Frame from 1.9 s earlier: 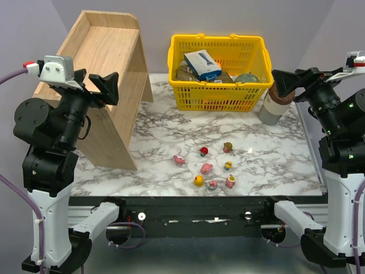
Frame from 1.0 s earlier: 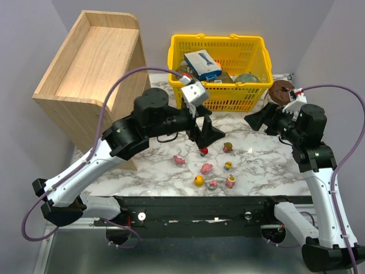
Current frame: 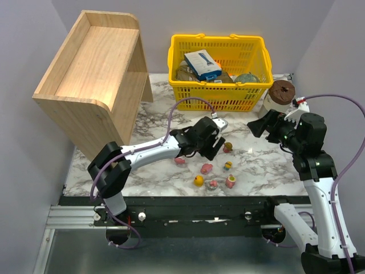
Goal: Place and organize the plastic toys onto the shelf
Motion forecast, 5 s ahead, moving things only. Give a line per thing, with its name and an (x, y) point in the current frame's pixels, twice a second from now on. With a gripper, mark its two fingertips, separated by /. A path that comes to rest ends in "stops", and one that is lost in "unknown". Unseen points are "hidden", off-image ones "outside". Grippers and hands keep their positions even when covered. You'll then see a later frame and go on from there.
robot's left gripper: (203, 144)/(215, 154) (200, 148)/(209, 154) (201, 148)/(208, 153) (203, 147)/(209, 150) (206, 108)/(214, 110) (201, 102)/(209, 103) (199, 107)/(207, 107) (201, 106)/(208, 106) (200, 104)/(208, 104) (196, 98)/(212, 106) (200, 92)/(209, 113)
robot's right gripper: (250, 123)/(266, 127) (250, 124)/(267, 129) (250, 124)/(267, 129) (250, 124)/(267, 129) (242, 121)/(257, 122) (214, 122)/(223, 110) (203, 119)/(209, 106) (199, 114)/(202, 108) (199, 112)/(201, 108) (197, 117)/(198, 114) (200, 121)/(199, 119)

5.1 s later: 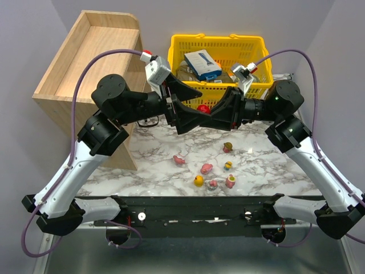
red-haired mermaid figurine: (204, 111) (202, 112) (201, 110) (179, 75) (147, 38) hidden hidden hidden hidden hidden hidden
robot's left gripper: (202, 93)/(211, 115) (202, 106)/(208, 120) (202, 107)/(206, 115) (186, 84)/(193, 90) (136, 33)/(147, 34) (106, 33)/(117, 33) (112, 41)/(122, 42) (113, 39)/(123, 40) (115, 36)/(125, 38) (117, 35)/(126, 37) (116, 35)/(128, 38)
robot's right gripper: (200, 122)/(199, 120) (199, 124)/(198, 121) (198, 123)/(197, 120) (197, 120)/(199, 111) (201, 118)/(212, 112) (203, 119)/(217, 112) (204, 121)/(218, 113) (204, 120)/(219, 112) (203, 120)/(217, 113) stops

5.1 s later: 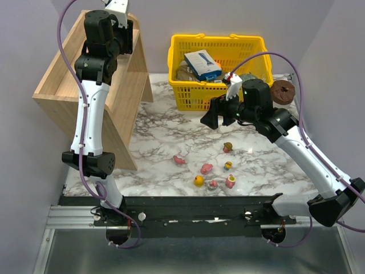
robot's left gripper: (116, 35)/(129, 38) (112, 34)/(132, 39) (97, 34)/(125, 38) (104, 42)/(132, 50) (177, 95)/(196, 109) (195, 124)/(212, 135) (195, 127)/(212, 137) (195, 127)/(212, 137) (195, 127)/(212, 137) (198, 131)/(214, 143) (218, 146)/(228, 162)
robot's right gripper: (201, 120)/(215, 113) (201, 120)/(215, 113) (202, 119)/(217, 112) (210, 118)/(228, 113) (216, 124)/(234, 123) (227, 145)/(242, 147) (224, 156)/(237, 158) (222, 161)/(233, 163) (221, 163)/(230, 164) (218, 160)/(232, 162) (239, 141)/(253, 147)

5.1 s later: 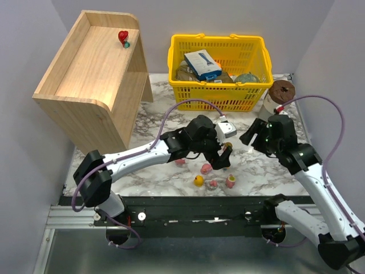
yellow-haired figurine in blue dress: hidden hidden hidden hidden hidden (228, 160) (229, 165) (230, 170) (230, 176) stops
robot's left gripper: (221, 149)/(230, 165) (225, 162)/(230, 172) (227, 163)/(230, 173) (225, 161)/(229, 170) (214, 147)/(224, 151) (211, 140)/(222, 143) (207, 139)/(219, 141) (206, 138)/(217, 140) (206, 140)/(217, 142) stops
robot's right gripper: (242, 137)/(256, 143) (251, 130)/(265, 136) (253, 130)/(267, 137) (255, 131)/(269, 138) (241, 150)/(254, 157) (232, 154)/(240, 162) (233, 155)/(238, 160) (233, 155)/(235, 157) (235, 157)/(235, 157) (229, 160)/(240, 169) (228, 170)/(236, 181)

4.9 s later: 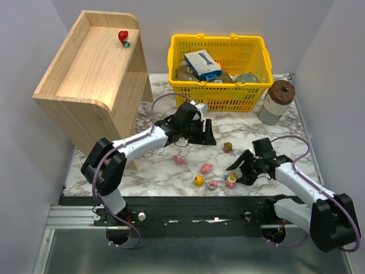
yellow-haired figurine in blue dress: (230, 176) (231, 174) (229, 145) (232, 133) (233, 135) (234, 139) (234, 139) (234, 133) (228, 118) (229, 115) (233, 116)
robot's left gripper: (205, 142)/(216, 144) (203, 142)/(215, 144) (213, 145)/(223, 149) (225, 136)/(230, 145) (227, 134)/(228, 146) (234, 144)/(232, 153) (236, 148)/(236, 152) (236, 142)/(237, 145) (228, 122)/(230, 127) (229, 121)/(231, 126) (233, 119)/(236, 124)
robot's right gripper: (228, 169)/(236, 180) (230, 172)/(233, 176) (230, 142)/(234, 144) (232, 130)/(234, 128) (234, 143)/(234, 137) (234, 143)/(234, 138) (234, 142)/(233, 136) (233, 136)/(238, 122) (234, 118)/(239, 124) (240, 106)/(235, 117) (238, 105)/(232, 117)

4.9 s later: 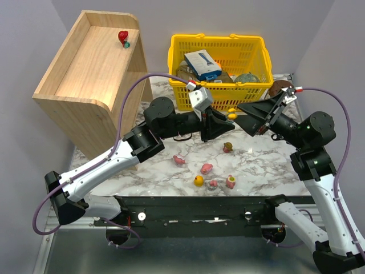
yellow-haired figurine in blue dress: (232, 116) (238, 117) (240, 117) (238, 117) (239, 118) (238, 119) (239, 120) (240, 122) (241, 119) stops
robot's left gripper: (232, 120)/(235, 125) (239, 121)/(241, 126) (241, 117)/(244, 123) (240, 117)/(243, 123) (239, 115)/(247, 132) (236, 108)/(247, 127) (234, 105)/(243, 120) (240, 110)/(245, 119) (242, 108)/(247, 115) (241, 106)/(245, 113) (240, 105)/(244, 112)
robot's right gripper: (239, 104)/(233, 116) (238, 106)/(232, 118) (236, 109)/(232, 118) (235, 109)/(231, 117) (234, 109)/(231, 117) (233, 110)/(231, 117) (234, 112)/(231, 119) (234, 111)/(231, 117) (235, 107)/(232, 113) (235, 105)/(231, 113) (235, 104)/(231, 114)

